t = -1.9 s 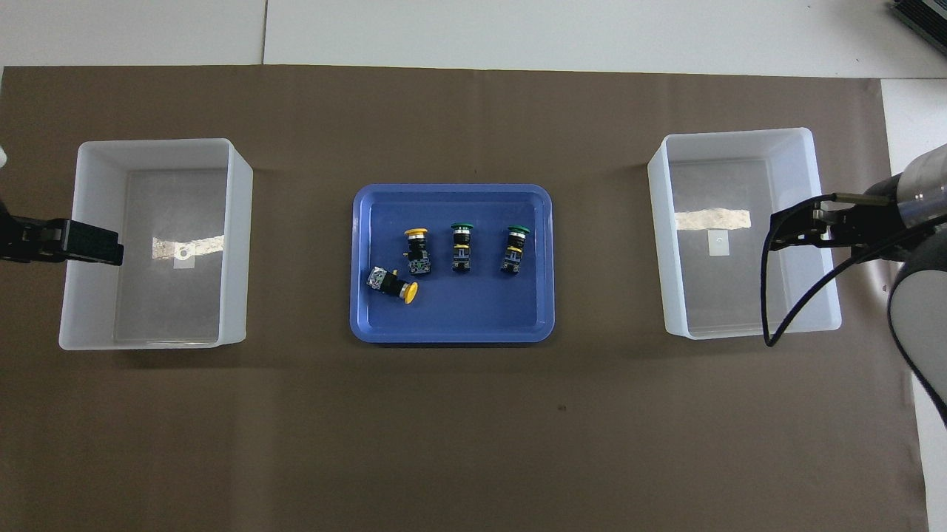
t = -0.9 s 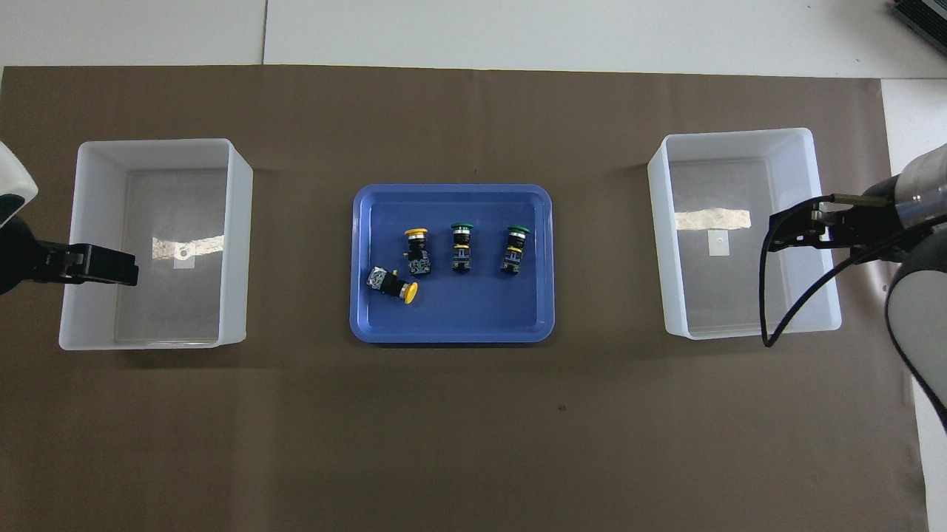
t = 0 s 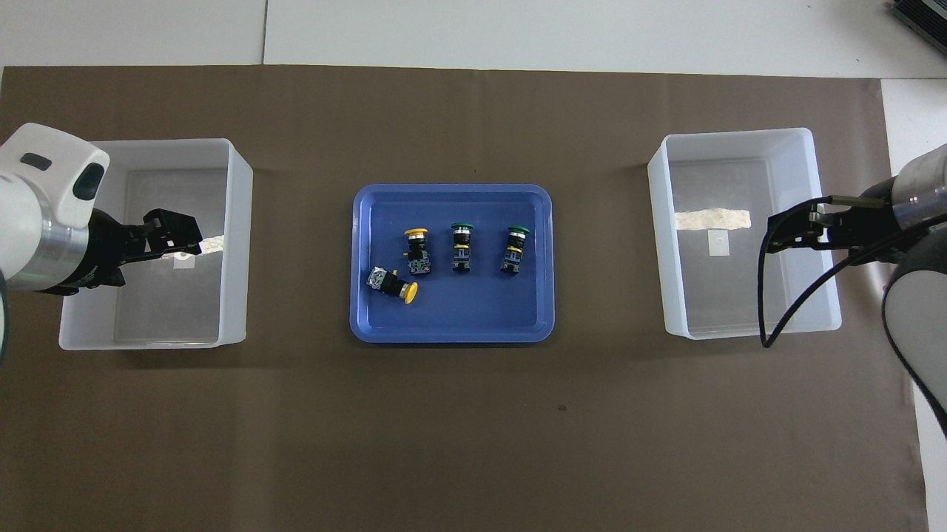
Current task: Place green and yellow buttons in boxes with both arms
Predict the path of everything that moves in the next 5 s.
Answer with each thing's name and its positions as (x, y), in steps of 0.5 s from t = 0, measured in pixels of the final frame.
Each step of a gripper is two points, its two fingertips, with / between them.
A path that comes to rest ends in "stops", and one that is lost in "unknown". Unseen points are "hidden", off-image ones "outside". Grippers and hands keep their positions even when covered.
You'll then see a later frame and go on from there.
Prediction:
yellow push button: (392, 285) (392, 285) (392, 285) (392, 285) (392, 285) (392, 285) (389, 284) (320, 272) (203, 253) (163, 260) (172, 278)
green push button: (513, 250) (513, 250) (513, 250) (513, 250) (513, 250) (513, 250) (513, 250) (513, 250) hidden hidden (627, 201)
robot's left gripper: (190, 245)/(118, 274) (285, 215)/(248, 268) (344, 226)/(334, 283) (390, 249)/(384, 301) (390, 246)/(386, 297) (395, 254)/(391, 301) (395, 269)/(388, 291) (338, 252)/(323, 275) (215, 233)/(191, 251) (170, 244)/(145, 251) (191, 273)/(166, 276)
robot's right gripper: (849, 255)/(773, 244) (849, 256)/(772, 244) (849, 256)/(772, 245) (848, 255)/(771, 244) (784, 240)/(713, 229) (676, 227)/(612, 218) (584, 234)/(527, 225) (556, 236)/(501, 231) (525, 242)/(488, 241) (516, 242)/(499, 241) (585, 208)/(566, 206)

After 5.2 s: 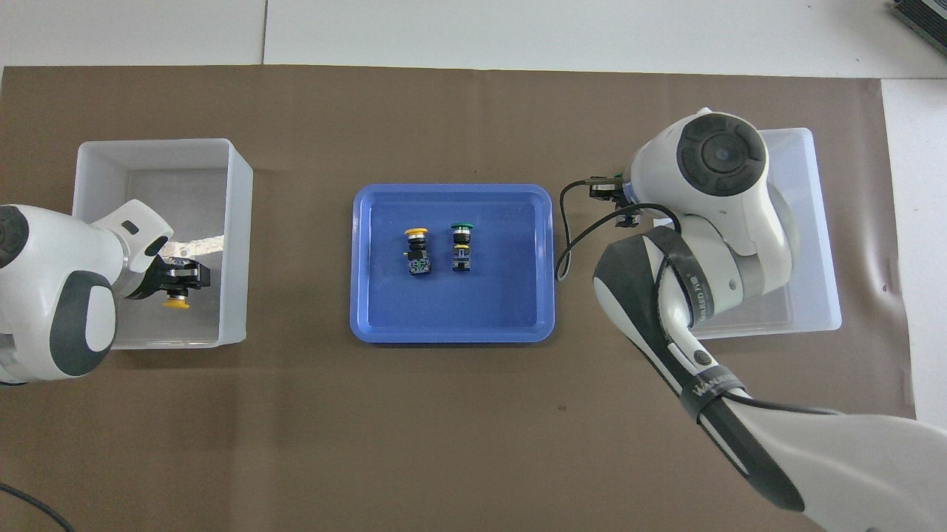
yellow push button: (417, 251) (417, 251) (417, 251) (417, 251) (417, 251) (417, 251) (417, 251) (412, 248) (329, 222) (197, 208) (135, 238)
green push button: (627, 201) (724, 188) (732, 181) (735, 185) (734, 189) hidden hidden (734, 189) stops
robot's left gripper: (196, 280)/(172, 283) (202, 276)/(155, 278) (179, 230)/(119, 233) (270, 199)/(210, 205) (397, 219)/(343, 225) (431, 240)/(381, 244) (436, 249)/(393, 252) (427, 251)/(403, 253) (347, 214)/(320, 220) (214, 204)/(187, 212) (139, 237)/(113, 240)
robot's right gripper: (635, 195)/(616, 194) (736, 183)/(716, 184) (739, 177)/(720, 178) (745, 179)/(727, 179) (750, 169)/(708, 172) (733, 176)/(674, 181) (675, 194)/(617, 196) (620, 210)/(563, 206) (596, 213)/(541, 208) (531, 223)/(476, 221) (489, 228)/(438, 230)

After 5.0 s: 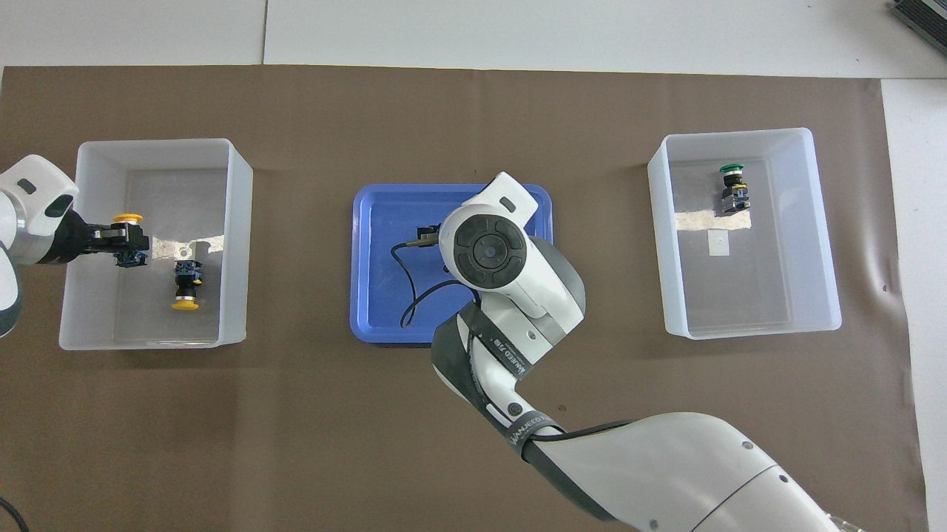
yellow push button: (130, 241) (148, 267) (149, 268) stops
green push button: hidden hidden hidden hidden (629, 185) (706, 176) (712, 180) (709, 185) (703, 191) stops
robot's left gripper: (141, 241)/(115, 244) (160, 269)/(134, 271) (161, 268)/(126, 270) (159, 254)/(103, 255) (145, 236)/(81, 232) (168, 258)/(96, 250) (122, 259)/(38, 252) (117, 260)/(34, 258) (108, 265)/(22, 265) stops
robot's right gripper: (489, 228)/(438, 230) (481, 233)/(438, 239) (470, 240)/(452, 242) (519, 211)/(500, 211) (637, 177)/(616, 177) (727, 171)/(707, 174) (717, 172)/(699, 174) (718, 177)/(700, 179) (736, 174)/(688, 177) (764, 178)/(705, 179) (819, 208)/(750, 203)

